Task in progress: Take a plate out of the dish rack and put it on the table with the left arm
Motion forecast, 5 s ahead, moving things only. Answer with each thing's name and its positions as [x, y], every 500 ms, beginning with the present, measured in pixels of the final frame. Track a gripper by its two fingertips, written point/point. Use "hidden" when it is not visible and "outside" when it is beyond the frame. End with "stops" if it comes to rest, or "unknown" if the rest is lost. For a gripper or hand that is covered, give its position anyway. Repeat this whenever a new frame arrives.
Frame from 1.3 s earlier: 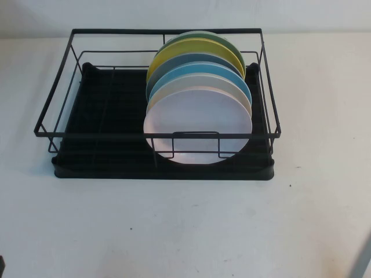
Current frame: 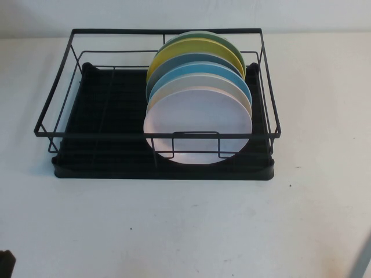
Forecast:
pink plate: [198, 125] [198, 125] [198, 125] [198, 125] [198, 125] [198, 125] [198, 121] [192, 83] [177, 80] [168, 197] [164, 245]
robot's left gripper: [11, 258]/[11, 258] outside [6, 204]/[6, 204] [65, 89]/[65, 89] [167, 95]/[171, 119] [204, 74]/[208, 101] [209, 89]/[210, 99] [191, 48]/[192, 51] [80, 68]/[83, 70] [121, 229]/[123, 229] [113, 229]/[120, 228]

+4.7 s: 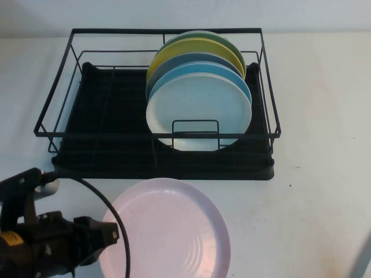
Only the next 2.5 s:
robot's left gripper: [115, 232]/[117, 231] [106, 233]/[128, 229] [106, 169]/[111, 170] [92, 216]/[93, 216] [44, 201]/[44, 201] [9, 254]/[9, 254]

